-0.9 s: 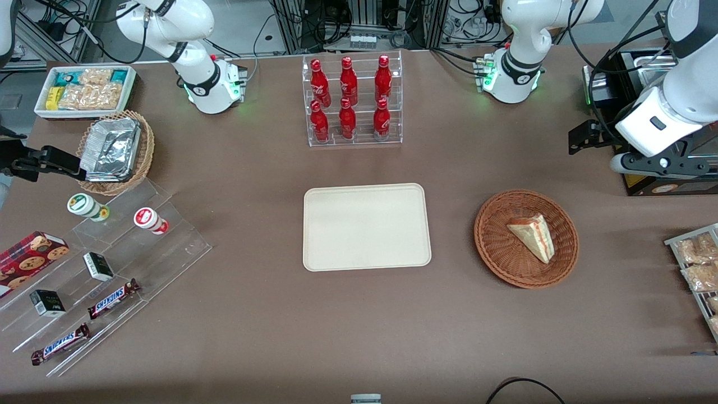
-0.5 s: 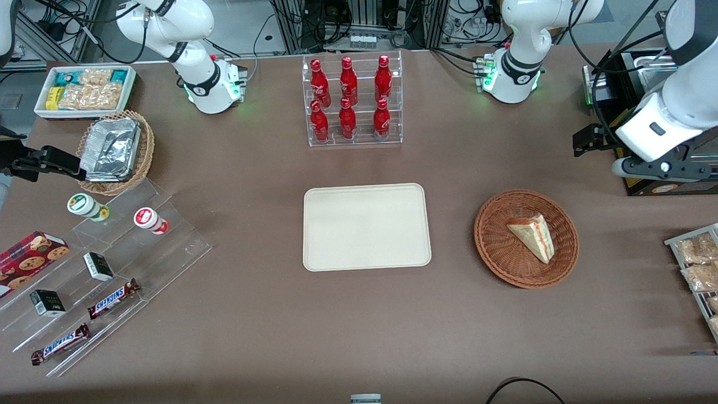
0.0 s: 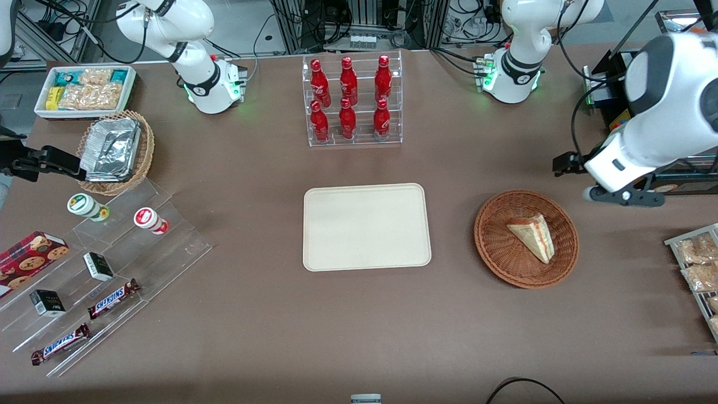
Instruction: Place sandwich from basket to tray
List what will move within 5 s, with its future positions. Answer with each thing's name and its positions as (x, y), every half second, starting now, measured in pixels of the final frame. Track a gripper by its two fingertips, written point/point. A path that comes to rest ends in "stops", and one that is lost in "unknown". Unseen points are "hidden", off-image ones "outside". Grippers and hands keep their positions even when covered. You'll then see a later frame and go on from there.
triangular sandwich: (534, 236) (534, 236) (534, 236) (534, 236) (534, 236) (534, 236) (534, 236) (535, 235) (538, 235) (526, 232) (473, 232)
gripper: (558, 173)/(598, 177) (539, 195)/(575, 198) (532, 212)/(566, 211) (534, 221)/(562, 209) (532, 230)/(553, 209) (528, 232)/(548, 212) (523, 237)/(542, 217) (522, 236)/(537, 220) (529, 232)/(535, 225) (528, 222)/(532, 219) (467, 218)/(473, 216)

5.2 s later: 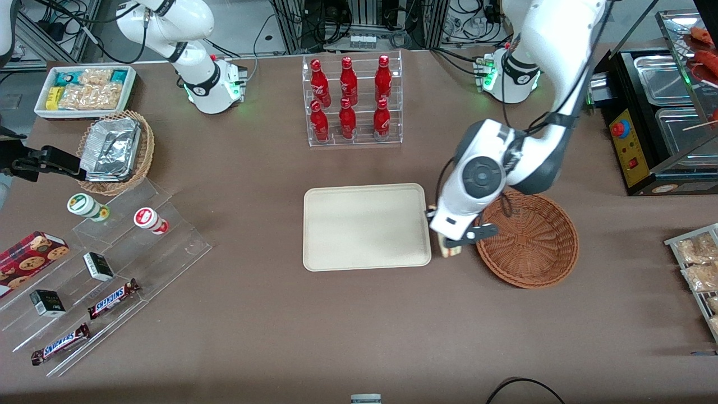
triangular sandwich: (448, 232) (406, 232) (379, 233) (370, 234) stops
gripper: (445, 217)/(450, 215) (405, 218)/(411, 217) (371, 218)/(377, 216) (364, 221)/(369, 219) (357, 224)/(376, 217) (349, 219)/(380, 208) (391, 230)/(423, 215) (450, 235)/(485, 220) (513, 215)/(552, 207) (556, 164)/(599, 167) unknown

